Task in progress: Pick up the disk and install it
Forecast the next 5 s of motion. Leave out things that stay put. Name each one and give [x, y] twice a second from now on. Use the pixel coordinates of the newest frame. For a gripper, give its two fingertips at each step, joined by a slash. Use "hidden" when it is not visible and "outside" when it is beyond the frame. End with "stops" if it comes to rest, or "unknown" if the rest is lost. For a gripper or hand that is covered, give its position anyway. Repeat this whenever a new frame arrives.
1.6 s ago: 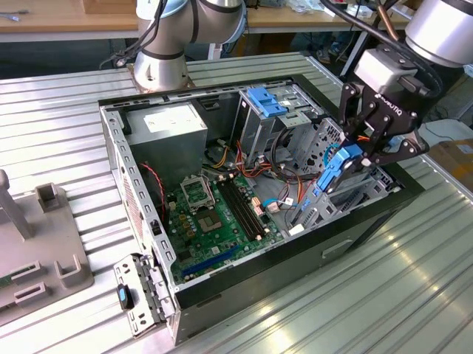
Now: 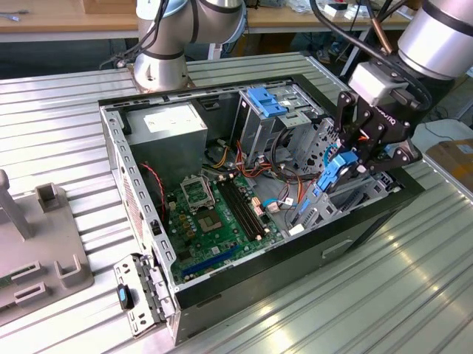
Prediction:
hard disk in blue caddy: [341, 181] [336, 187] [332, 193] [327, 198] stops
gripper: [340, 162]/[351, 175] [339, 163]/[350, 176] [338, 161]/[352, 177] [340, 160]/[354, 177] [348, 157]/[363, 173] [350, 157]/[364, 173] stops

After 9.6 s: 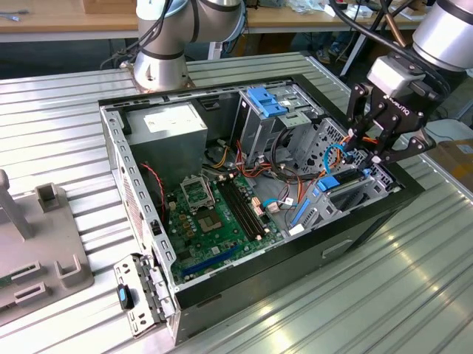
gripper: [351, 150]/[366, 165] [351, 149]/[365, 164] [350, 147]/[365, 162] [351, 147]/[365, 162] [351, 146]/[365, 161] [352, 146]/[366, 161] [353, 145]/[368, 160] [358, 143]/[372, 158] stops

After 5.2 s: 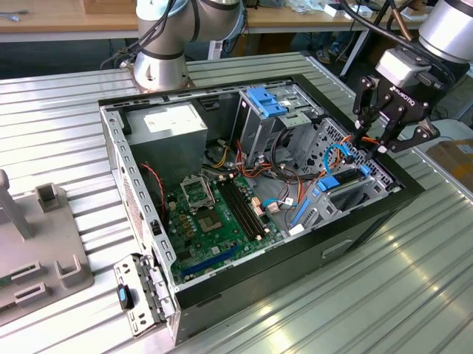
gripper: [358, 141]/[372, 155] [365, 138]/[379, 153] [370, 137]/[384, 151] [372, 137]/[387, 150] [372, 137]/[388, 150] [373, 136]/[389, 149] [375, 137]/[391, 149] [376, 137]/[394, 148] [377, 140]/[395, 150] stops

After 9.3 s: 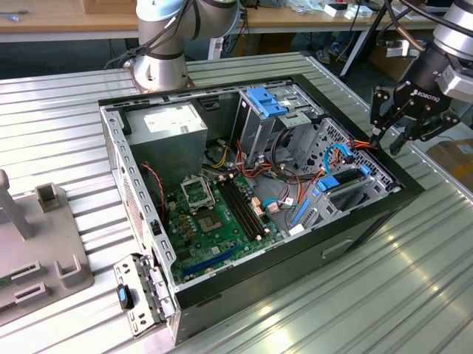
gripper: [375, 143]/[394, 149] [374, 142]/[393, 148] [374, 141]/[392, 147] [375, 143]/[394, 149] [377, 145]/[391, 149] [380, 147]/[386, 149] [380, 147]/[386, 148] [381, 147]/[386, 148] [382, 147]/[385, 148] [385, 143]/[389, 143] [387, 141]/[390, 142]

